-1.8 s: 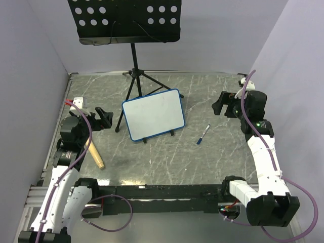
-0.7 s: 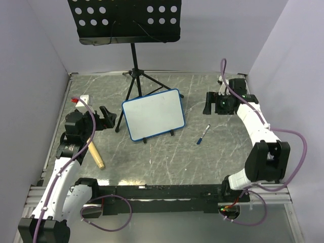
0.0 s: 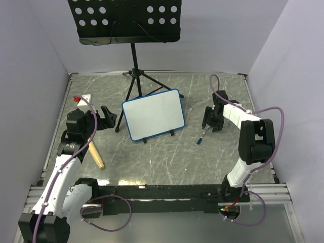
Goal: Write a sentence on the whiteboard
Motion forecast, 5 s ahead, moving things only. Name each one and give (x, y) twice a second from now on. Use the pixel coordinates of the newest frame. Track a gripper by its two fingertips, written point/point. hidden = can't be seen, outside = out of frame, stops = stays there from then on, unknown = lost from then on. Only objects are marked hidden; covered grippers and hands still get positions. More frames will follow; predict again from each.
white marker: (204, 133) (204, 133) (203, 130) (202, 127) (201, 124) (200, 125) (199, 129) (190, 134) (183, 140) (180, 144) (180, 142)
robot's left gripper: (99, 116)/(115, 114) (100, 115)/(116, 114) (125, 115)/(137, 122) (174, 135)/(184, 140) (192, 134)/(202, 136) (195, 136)/(203, 137) (199, 136)/(199, 136) (183, 142)/(184, 143) (171, 150)/(171, 150) stops
robot's right gripper: (203, 128)/(212, 131) (203, 130)/(208, 132) (205, 131)/(207, 131) (204, 124)/(206, 124) (201, 121)/(203, 122) (201, 122)/(202, 122) (200, 122)/(203, 123) (193, 128)/(204, 122) (192, 143)/(193, 128) (185, 149)/(182, 135) (182, 147)/(179, 138)

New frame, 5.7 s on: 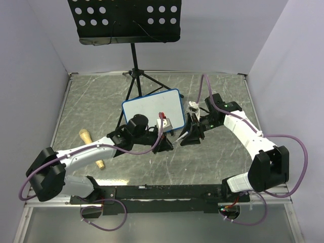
white marker: (180, 139) (181, 140) (182, 139) (182, 138) (185, 135) (189, 131) (193, 127) stops
robot's left gripper: (173, 147)/(173, 148) (174, 149)/(174, 149) (174, 149)/(174, 149) (174, 148)/(174, 148) (174, 144)/(174, 145) (168, 152)/(168, 152) (162, 157)/(162, 157) (160, 151)/(165, 154) (142, 124)/(157, 128) (111, 111)/(124, 109) (114, 115)/(124, 114)
robot's right gripper: (180, 145)/(178, 139) (179, 144)/(178, 140) (178, 144)/(177, 142) (177, 142)/(177, 140) (179, 138)/(179, 136) (187, 130)/(187, 128) (193, 125)/(194, 124) (195, 123)/(196, 122) (196, 123)/(197, 122) (196, 124)/(197, 123) (196, 125)/(196, 124)

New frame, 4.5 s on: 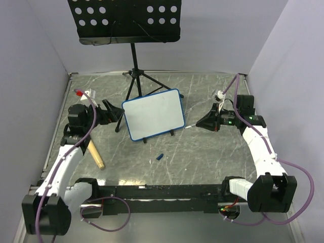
white marker: (196, 125) (195, 127) (194, 128) (193, 129) (191, 131) (191, 131) (189, 132) (187, 133) stops
robot's left gripper: (111, 111)/(124, 110) (114, 115)/(124, 114) (117, 113)/(126, 115) (106, 109)/(118, 109) (108, 114)/(119, 113) (110, 114)/(122, 113) (112, 115)/(123, 115) (116, 119)/(126, 119) stops
robot's right gripper: (196, 124)/(197, 123) (196, 126)/(196, 124) (195, 127)/(195, 125) (193, 127)/(194, 126) (192, 132)/(192, 131) (192, 131)/(192, 130) (188, 132)/(188, 131) (187, 133)/(187, 131) stops

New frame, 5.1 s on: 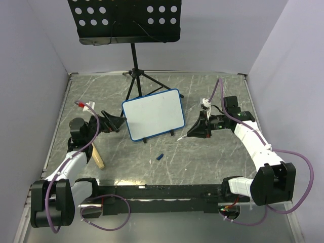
blue-framed whiteboard: (154, 115) (154, 115) (154, 115) (154, 115) (154, 114) (154, 114) (154, 113) (155, 113) (155, 112) (155, 108) (155, 102)
robot's left gripper: (117, 119)/(126, 118) (117, 119)/(126, 118) (118, 121)/(127, 120) (121, 122)/(129, 122) (131, 126)/(135, 126) (136, 125)/(137, 126) (137, 128)/(139, 128) (140, 130)/(141, 130) (139, 128)/(142, 127) (141, 124)/(141, 123) (141, 120)/(142, 120)

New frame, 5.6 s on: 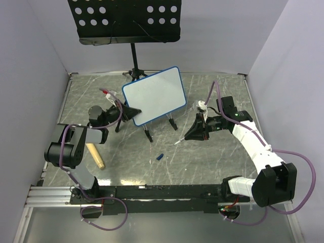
blue-framed whiteboard: (154, 96) (172, 97) (181, 106) (195, 115) (198, 119) (202, 123) (203, 123) (202, 121) (201, 121) (202, 119) (205, 118)
white marker: (184, 138) (186, 122) (195, 113) (203, 111) (201, 116) (202, 118) (202, 120) (201, 122) (200, 122) (199, 120) (199, 116)
robot's left gripper: (141, 110)/(141, 110) (157, 112)/(157, 112) (167, 119)/(167, 119) (178, 127)/(178, 127) (181, 131)/(182, 131) (186, 136)/(186, 136) (186, 134)/(186, 134) (186, 134)/(186, 134) (186, 133)/(186, 133) (187, 132)/(187, 132) (190, 131)/(190, 131)
robot's right gripper: (184, 138)/(184, 137) (187, 122)/(187, 120) (194, 109)/(195, 107) (202, 112)/(203, 109) (200, 117)/(201, 115) (202, 119)/(204, 117) (201, 121)/(202, 119) (201, 122)/(203, 120) (200, 123)/(202, 121) (199, 120)/(200, 118) (197, 117)/(198, 115)

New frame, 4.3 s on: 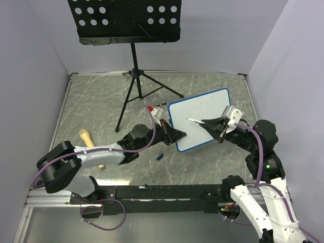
blue-framed whiteboard: (200, 119) (204, 117) (207, 118) (208, 118) (208, 117) (205, 116) (204, 116) (204, 115) (205, 115) (202, 116) (202, 115)
white marker: (199, 122) (198, 117) (199, 114) (198, 115) (196, 119) (199, 119) (199, 122) (196, 124) (195, 117) (199, 115) (199, 115)
robot's right gripper: (199, 122)/(200, 120) (198, 117)/(199, 115) (198, 115)/(200, 113) (197, 115)/(198, 114) (194, 120)/(195, 118) (198, 118)/(199, 116) (197, 123)/(198, 121) (194, 124)/(195, 123) (195, 117)/(196, 115) (199, 115)/(200, 113) (198, 116)/(200, 114)

